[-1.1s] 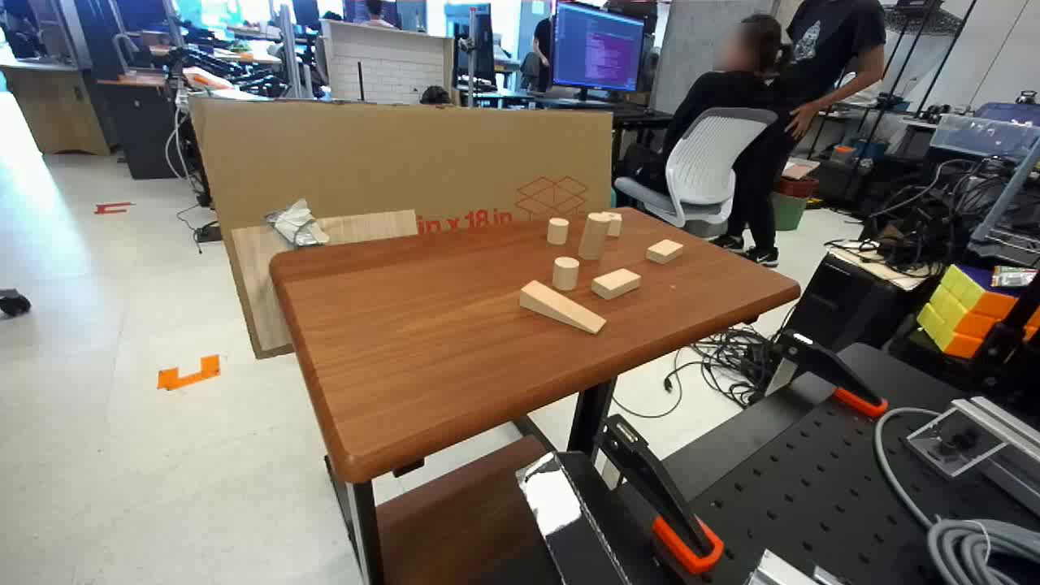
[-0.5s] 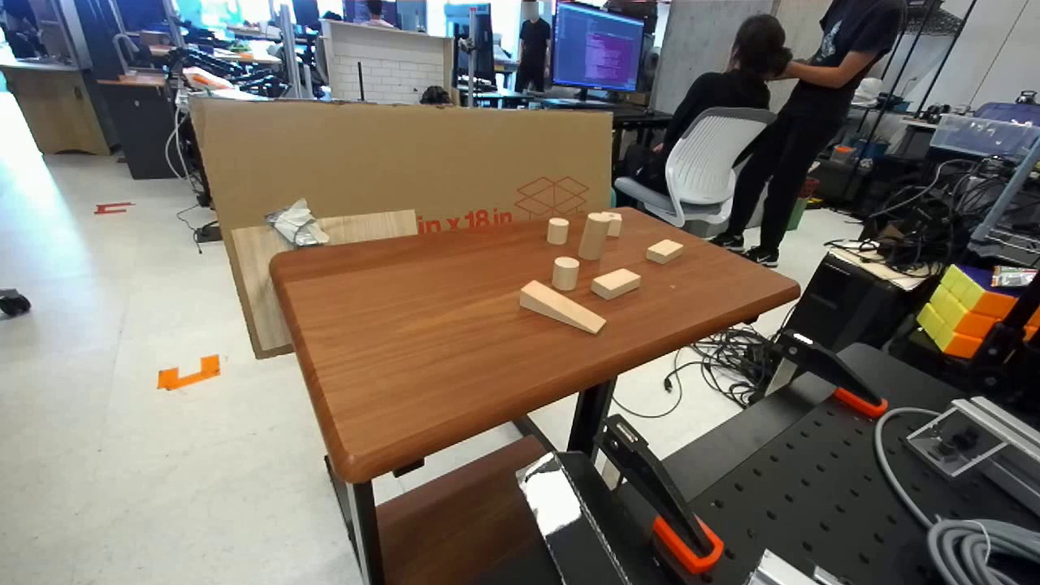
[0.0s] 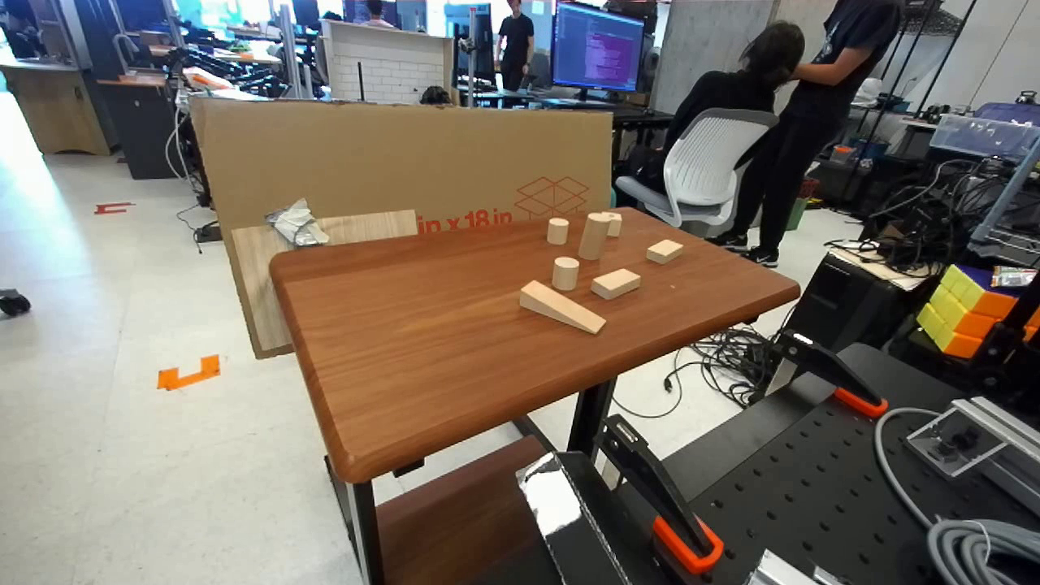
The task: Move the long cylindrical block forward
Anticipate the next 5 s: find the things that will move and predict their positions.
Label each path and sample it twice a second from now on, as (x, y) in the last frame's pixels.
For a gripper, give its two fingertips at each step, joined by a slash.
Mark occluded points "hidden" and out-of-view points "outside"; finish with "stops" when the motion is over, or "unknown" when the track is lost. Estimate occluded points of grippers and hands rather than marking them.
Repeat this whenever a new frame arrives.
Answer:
long wooden cylinder block: (593, 236) (593, 236) (593, 236) (593, 236) (593, 236) (593, 236) (593, 236) (593, 236) (590, 234) (591, 229) (636, 230)
gripper: outside (865, 60)/(817, 60) (777, 150)/(731, 155) (720, 186)/(671, 190) (686, 205)/(635, 209) (669, 219)/(618, 223) (648, 236)/(598, 242) (630, 235)/(583, 246) (602, 238)/(583, 243) (597, 225)/(578, 230) (623, 189)/(602, 192)

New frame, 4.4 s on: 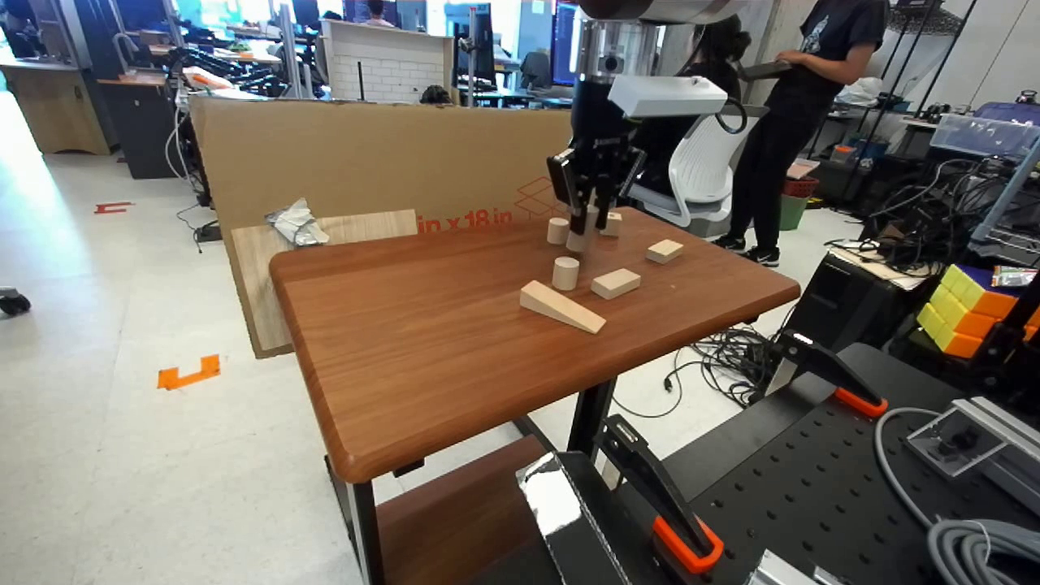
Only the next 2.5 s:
long wooden cylinder block: (582, 229) (627, 230) (672, 230) (709, 233) (709, 245) (710, 256)
gripper: (597, 229)/(579, 234) (610, 195)/(590, 198) (687, 191)/(665, 193) (731, 241)/(709, 243) (731, 266)/(709, 268) (736, 256)/(691, 258)

